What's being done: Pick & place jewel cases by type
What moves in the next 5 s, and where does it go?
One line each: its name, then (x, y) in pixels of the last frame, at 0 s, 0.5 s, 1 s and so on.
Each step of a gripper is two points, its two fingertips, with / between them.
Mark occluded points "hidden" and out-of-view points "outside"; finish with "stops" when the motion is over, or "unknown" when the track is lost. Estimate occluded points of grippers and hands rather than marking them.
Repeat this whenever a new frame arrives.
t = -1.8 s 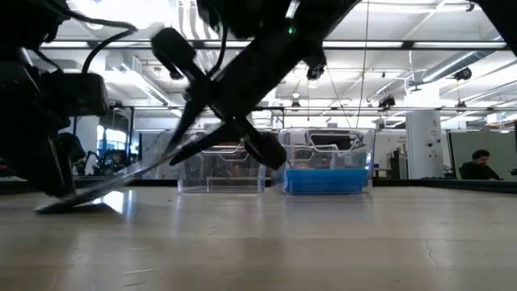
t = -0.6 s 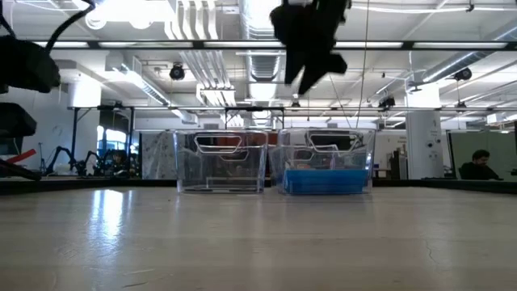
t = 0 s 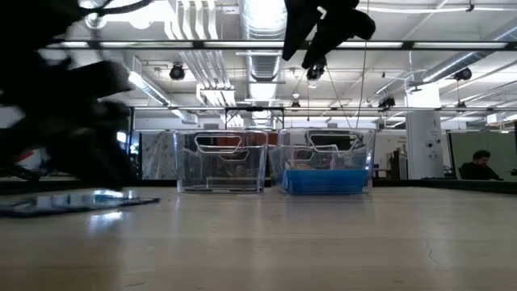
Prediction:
black jewel case with clear lid: (71, 204) (86, 202) (100, 199) (118, 178) (126, 198) (129, 198) (131, 199) (128, 198) (137, 189) (142, 200) (143, 202)
robot's left gripper: (135, 173)/(126, 181) (79, 172)/(74, 171) (84, 213)/(82, 208) (48, 224)/(32, 224) (65, 191)/(57, 191) (99, 185)/(109, 183) (106, 209)/(116, 203) (71, 217)/(77, 208) (48, 223)/(50, 213) (49, 224)/(51, 215) (52, 217)/(65, 203)
robot's right gripper: (287, 60)/(303, 67) (213, 121)/(239, 146) (165, 195)/(195, 217) (148, 108)/(171, 134) (155, 133)/(180, 157) (163, 170)/(192, 193) (180, 186)/(207, 204) (173, 186)/(198, 206) (129, 106)/(150, 133) (247, 178)/(269, 183) (194, 159)/(218, 172)

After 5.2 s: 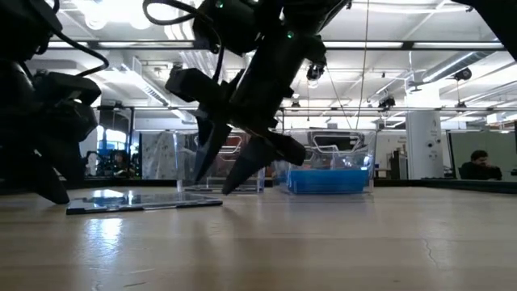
black jewel case with clear lid: (143, 202) (143, 202) (143, 202) (143, 202) (150, 192) (162, 175) (175, 158) (186, 153) (200, 145) (267, 202) (279, 209)
robot's left gripper: (61, 213)/(77, 198) (73, 196)/(88, 185) (69, 205)/(87, 191) (92, 198)/(106, 189) (123, 205)/(136, 194) (131, 187)/(142, 169) (154, 107)/(160, 80) (187, 100)/(194, 74) (236, 82)/(244, 55) (199, 138)/(208, 120) (209, 137)/(214, 127)
robot's right gripper: (197, 179)/(222, 191) (211, 201)/(240, 212) (207, 186)/(232, 195) (204, 195)/(232, 208) (162, 191)/(195, 213) (170, 199)/(203, 217) (184, 209)/(216, 226) (231, 198)/(257, 209) (224, 196)/(249, 210) (269, 179)/(287, 188) (367, 182)/(393, 193)

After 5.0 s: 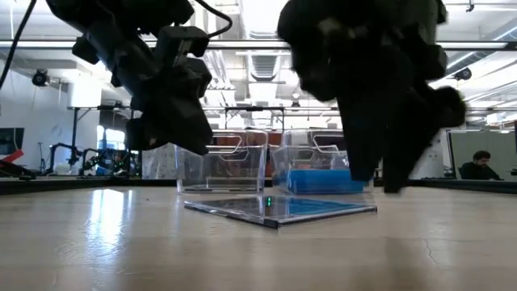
black jewel case with clear lid: (279, 209) (277, 209) (275, 209) (232, 169) (219, 167) (220, 164) (222, 162) (223, 167) (222, 183) stops
robot's left gripper: (209, 137)/(214, 127) (211, 177)/(213, 172) (212, 205)/(213, 200) (162, 216)/(160, 213) (155, 196)/(154, 191) (109, 123)/(110, 113) (120, 100)/(124, 89) (82, 114)/(87, 103) outside outside (90, 182)/(83, 182)
robot's right gripper: (367, 182)/(393, 193) (307, 204)/(355, 227) (292, 199)/(328, 216) (247, 145)/(274, 166) (236, 156)/(248, 166) (235, 57)/(235, 57) (255, 116)/(255, 116) (255, 135)/(259, 137) (223, 92)/(228, 94) (231, 113)/(240, 117) (182, 106)/(206, 123)

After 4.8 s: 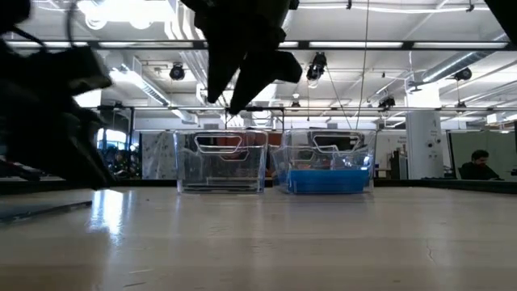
black jewel case with clear lid: (18, 212) (18, 212) (18, 212) (57, 216) (57, 158) (95, 205) (105, 221) (102, 221) (134, 217) (175, 211) (215, 205)
robot's left gripper: (107, 175)/(102, 176) outside outside outside outside (52, 218)/(47, 213) (43, 203)/(36, 197) (51, 208)/(44, 201) (45, 209)/(35, 202) (71, 202)/(64, 196) (131, 174)/(131, 167)
robot's right gripper: (216, 103)/(233, 113) (178, 126)/(203, 143) (118, 143)/(143, 171) (134, 183)/(162, 208) (121, 92)/(145, 126) (136, 96)/(159, 124) (207, 171)/(241, 191) (179, 214)/(221, 236) (116, 72)/(139, 100) (152, 104)/(178, 125) (271, 178)/(291, 180)

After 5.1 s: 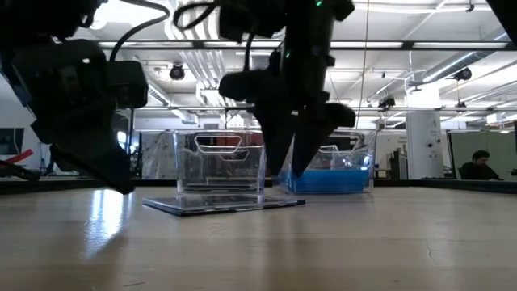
clear slim jewel case: (221, 188) (221, 188) (221, 188) (221, 188) (221, 188) (221, 188) (225, 189) (232, 190) stops
black jewel case with clear lid: (222, 186) (222, 186) (222, 186) (222, 186) (222, 186) (222, 186) (226, 186) (233, 187) stops
black jewel case with clear lid: (223, 204) (218, 204) (201, 177) (186, 156) (201, 84) (223, 100) (232, 141) (234, 177) (234, 184) stops
clear plastic bin: (221, 161) (221, 161) (221, 161) (221, 161) (221, 161) (221, 161) (226, 161) (233, 162) stops
robot's left gripper: (134, 177)/(134, 170) (151, 202)/(153, 197) (121, 228)/(120, 226) (115, 228)/(113, 225) (27, 177)/(27, 173) (56, 142)/(61, 133) (59, 156)/(67, 147) (62, 157)/(70, 147) (173, 113)/(175, 104) (167, 63)/(167, 56) (135, 37)/(133, 27)
robot's right gripper: (277, 176)/(295, 177) (263, 194)/(284, 204) (234, 124)/(251, 145) (196, 122)/(215, 147) (223, 57)/(223, 58) (260, 97)/(260, 97) (260, 137)/(260, 138) (248, 105)/(253, 101) (260, 42)/(263, 46) (325, 28)/(326, 32) (375, 17)/(375, 23)

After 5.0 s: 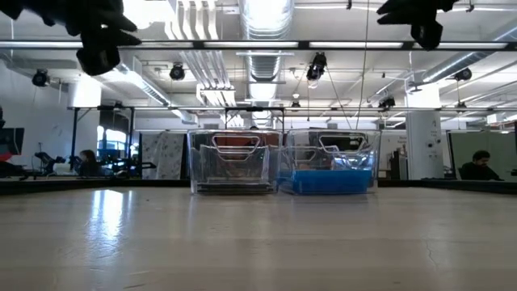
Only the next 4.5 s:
robot's left gripper: (135, 37)/(133, 27) (117, 22)/(112, 12) (117, 64)/(112, 54) (121, 77)/(117, 67) (119, 65)/(115, 56) stops
robot's right gripper: (375, 17)/(375, 23) (395, 8)/(392, 15) (408, 24)/(403, 32) (400, 38)/(397, 44) (404, 70)/(401, 76) (404, 72)/(401, 78) (404, 72)/(401, 78) (417, 60)/(411, 63) (419, 63)/(414, 68) (420, 62)/(413, 68)

